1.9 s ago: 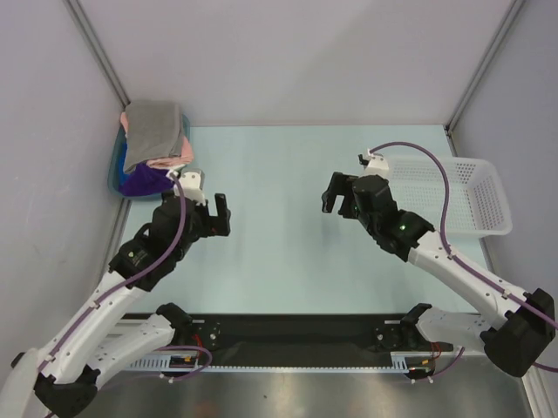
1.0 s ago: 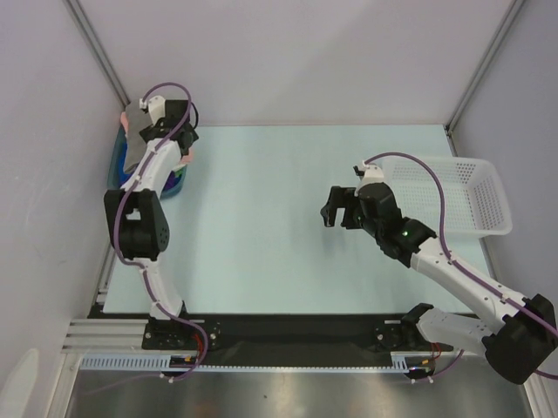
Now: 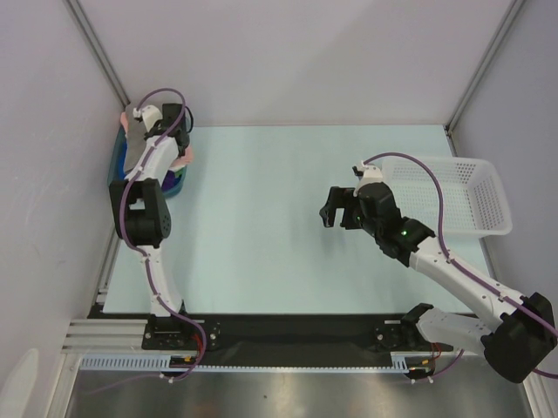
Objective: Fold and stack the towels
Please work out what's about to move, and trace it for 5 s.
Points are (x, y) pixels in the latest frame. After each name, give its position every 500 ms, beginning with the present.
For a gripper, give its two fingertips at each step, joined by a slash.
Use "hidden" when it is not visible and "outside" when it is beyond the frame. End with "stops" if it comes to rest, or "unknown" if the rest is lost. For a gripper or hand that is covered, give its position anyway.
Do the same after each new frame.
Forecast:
gray towel: (153, 134) (161, 135) (204, 161) (247, 200) (265, 235) (267, 242) stops
pink striped towel: (159, 145) (157, 146) (170, 157) (181, 166) stops
blue plastic towel bin: (149, 159) (149, 161) (163, 161) (175, 161) stops
robot's left gripper: (163, 157)/(164, 156) (182, 150)/(182, 150) (236, 169)/(236, 169) (268, 211)/(268, 211) (248, 245)/(264, 244) (238, 262)/(255, 259) (259, 273)/(277, 273) (278, 283)/(297, 286) (282, 285)/(282, 285) (281, 283)/(290, 285) (281, 281)/(281, 281)
robot's right gripper: (321, 211)/(349, 210) (322, 211)/(350, 210) (326, 210)/(355, 210) (326, 212)/(355, 212) (310, 221)/(336, 218) (285, 215)/(310, 211) (283, 214)/(299, 210) (287, 207)/(291, 206) (291, 209)/(291, 209) (295, 204)/(295, 204) (294, 205)/(300, 203)

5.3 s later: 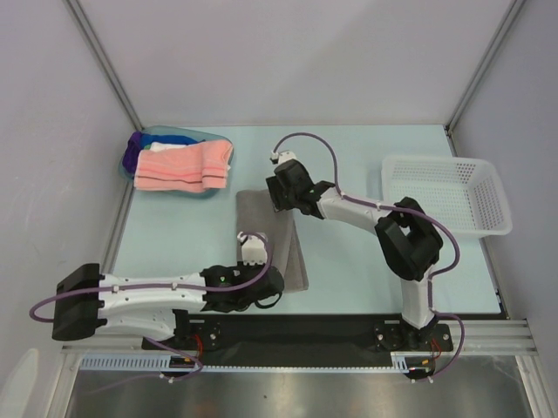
gray towel: (269, 243) (271, 243) (284, 231) (304, 222) (313, 232) (312, 238) (311, 237) (308, 234) (301, 237) (307, 247) (307, 250)
robot's left gripper: (270, 279)/(270, 279) (263, 279)/(263, 279) (255, 234)/(255, 234) (238, 179)/(238, 179) (281, 244)/(294, 248) (313, 259)/(334, 267) (324, 261)/(339, 265) (315, 257)/(315, 257) (278, 214)/(278, 214) (272, 274)/(287, 280) (248, 291)/(266, 293)
robot's right gripper: (276, 202)/(292, 196) (284, 209)/(284, 209) (303, 176)/(303, 176) (323, 163)/(323, 163) (327, 205)/(327, 205) (340, 203)/(340, 203) (341, 197)/(341, 197) (342, 197)/(342, 197) (332, 225)/(332, 225) (333, 257)/(350, 255) (338, 270)/(354, 269)

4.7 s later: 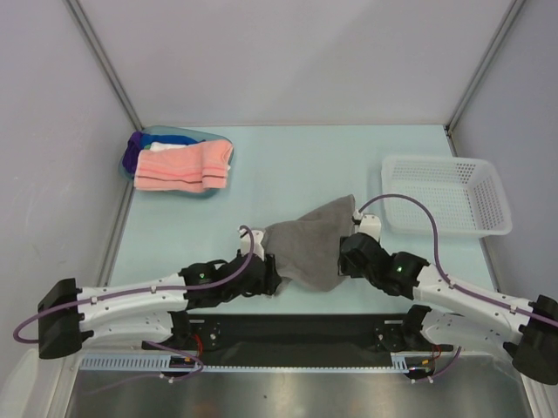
gray towel: (310, 249) (306, 250) (307, 248) (305, 249) (294, 257) (293, 264) (293, 265) (293, 265) (293, 261) (289, 237) (284, 208)
robot's left gripper: (265, 276)/(280, 279) (251, 289)/(272, 291) (265, 286)/(265, 286) (265, 262)/(265, 262) (253, 232)/(253, 232) (264, 247)/(264, 247) (267, 251)/(267, 251) (265, 252)/(265, 252) (263, 250)/(263, 250) (245, 173)/(245, 173) (224, 124)/(224, 124)
robot's right gripper: (339, 262)/(355, 261) (337, 277)/(353, 276) (337, 279)/(346, 279) (339, 269)/(340, 269) (335, 247)/(337, 247) (334, 264)/(349, 262) (318, 280)/(335, 278) (303, 277)/(319, 277) (312, 271)/(312, 271) (319, 167)/(319, 167) (337, 127)/(337, 127)

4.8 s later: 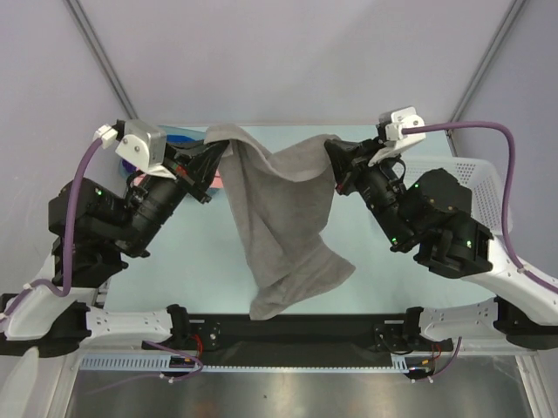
gray towel: (282, 214) (288, 196) (292, 186) (296, 180) (299, 185) (298, 203) (297, 220) stops
robot's left gripper: (229, 137)/(229, 137) (215, 104)/(215, 104) (232, 78)/(232, 78) (245, 80)/(245, 80) (255, 86)/(255, 86) (256, 135)/(256, 135) (250, 167)/(251, 167) (237, 215)/(255, 213) (236, 232)/(246, 230) (238, 237)/(246, 235) (241, 236)/(247, 235)
robot's right gripper: (328, 139)/(328, 139) (357, 105)/(357, 105) (360, 79)/(360, 79) (356, 77)/(356, 77) (349, 87)/(349, 87) (346, 132)/(346, 132) (346, 171)/(346, 171) (337, 212)/(352, 214) (349, 229)/(361, 231) stops

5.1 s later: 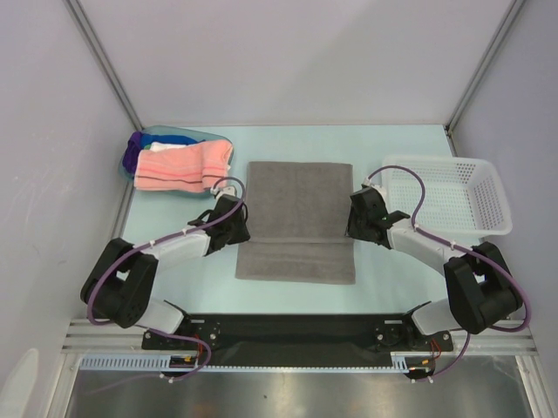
robot's left gripper: (242, 234)/(247, 233) (246, 232)/(246, 232) (246, 233)/(246, 233) (247, 232)/(247, 232) (247, 230)/(247, 230) (244, 228)/(244, 228) (240, 224)/(240, 224) (247, 162)/(247, 162) (243, 124)/(243, 124) (247, 145)/(247, 145) (239, 142)/(239, 142)
robot's right gripper: (348, 231)/(358, 233) (349, 232)/(359, 234) (348, 236)/(356, 237) (352, 236)/(352, 236) (354, 235)/(354, 235) (354, 233)/(354, 233) (354, 233)/(354, 233) (356, 174)/(356, 174) (351, 145)/(351, 145) (287, 189)/(291, 189) (256, 185)/(262, 188)

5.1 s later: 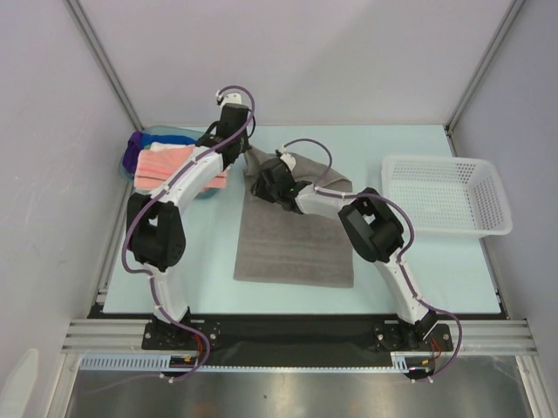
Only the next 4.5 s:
robot's right gripper: (252, 189)/(259, 192) (243, 191)/(251, 192) (253, 195)/(261, 195) (252, 195)/(262, 194) (252, 196)/(261, 194) (258, 196)/(259, 196) (262, 181)/(270, 180) (245, 194)/(252, 193) (250, 203)/(257, 201) (251, 203)/(258, 201)

